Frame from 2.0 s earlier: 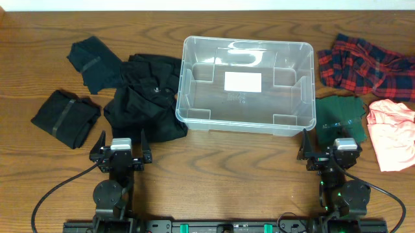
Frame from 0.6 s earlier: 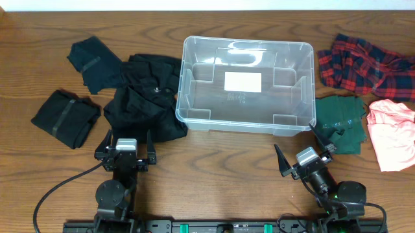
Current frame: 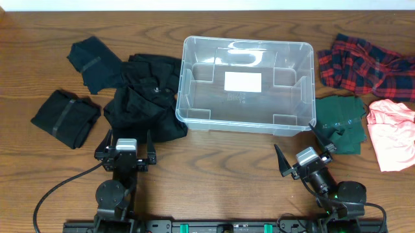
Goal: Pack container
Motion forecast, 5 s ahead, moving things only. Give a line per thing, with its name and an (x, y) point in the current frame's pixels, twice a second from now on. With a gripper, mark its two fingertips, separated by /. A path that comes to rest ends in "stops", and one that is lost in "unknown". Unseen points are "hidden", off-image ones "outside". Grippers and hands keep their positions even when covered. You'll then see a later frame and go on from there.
robot's left gripper: (111, 130)/(147, 131) (111, 130)/(147, 131) (110, 130)/(145, 131) (98, 130)/(138, 130) (97, 98)/(138, 106) (118, 79)/(154, 89) (104, 71)/(141, 73) (85, 79)/(119, 70) (103, 93)/(132, 88) (109, 98)/(137, 95) (115, 103)/(140, 100)

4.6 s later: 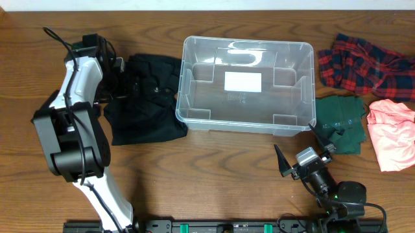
large black garment: (146, 100) (146, 100) (146, 100) (146, 100) (132, 83) (146, 72) (178, 65) (210, 58) (226, 63) (229, 67) (228, 69)
robot's left gripper: (110, 99)/(138, 96) (117, 103)/(139, 100) (127, 103)/(132, 103) (128, 103)/(130, 103) (115, 87)/(117, 86) (96, 58)/(98, 58) (127, 45)/(129, 44) (191, 54)/(193, 53) (204, 64)/(206, 64) (214, 71)/(216, 70) (210, 71)/(212, 71)

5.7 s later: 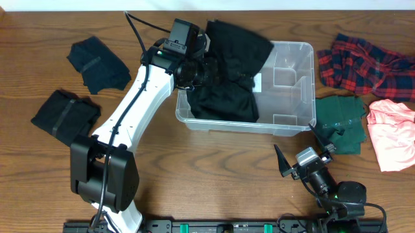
large black garment: (227, 73) (227, 78) (226, 82) stops
robot's left gripper: (204, 77)/(221, 75) (203, 68)/(218, 67) (228, 52)/(228, 52) (225, 54)/(226, 55) (216, 64)/(216, 65) (212, 66)/(213, 67) (209, 71)/(210, 71) (205, 61)/(205, 61) (209, 88)/(210, 88) (210, 97)/(211, 97) (211, 95)/(212, 96)

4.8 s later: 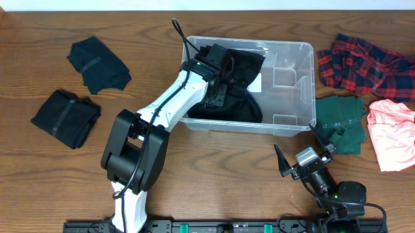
robot's left gripper: (210, 99)/(211, 99) (208, 80)/(209, 80) (151, 72)/(152, 72) (85, 86)/(89, 84) (70, 115)/(91, 96) (69, 118)/(86, 97) (76, 125)/(92, 105) (77, 123)/(88, 109) (75, 125)/(92, 105) stops

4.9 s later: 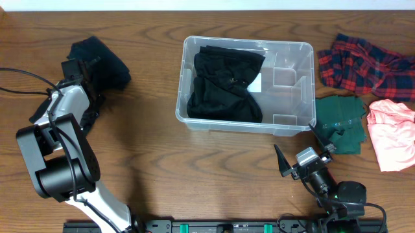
folded black garment with tape band: (65, 117) (65, 117) (65, 117) (66, 115) (100, 76) (180, 29) (255, 46) (258, 52) (244, 59) (231, 67) (227, 70)
robot's left gripper: (74, 125)/(92, 105) (75, 125)/(91, 108) (79, 121)/(83, 117) (80, 119)/(81, 118) (88, 80)/(89, 79) (190, 40)/(192, 41) (253, 64)/(254, 65) (244, 65)/(245, 66) (219, 62)/(221, 62) (215, 72)/(216, 73) (209, 74)/(210, 76)

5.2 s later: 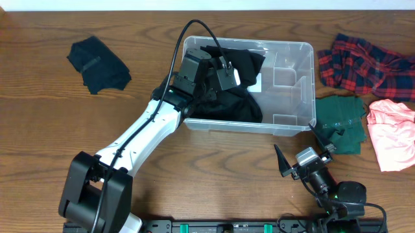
robot's left gripper: (213, 72)/(214, 73) (212, 74)/(213, 77) (204, 56)/(213, 79) (203, 51)/(213, 72) (232, 38)/(232, 38) (232, 65)/(233, 66) (236, 54)/(236, 55) (243, 67)/(244, 68) (244, 68)/(244, 69) (190, 20)/(190, 20) (101, 33)/(133, 35)

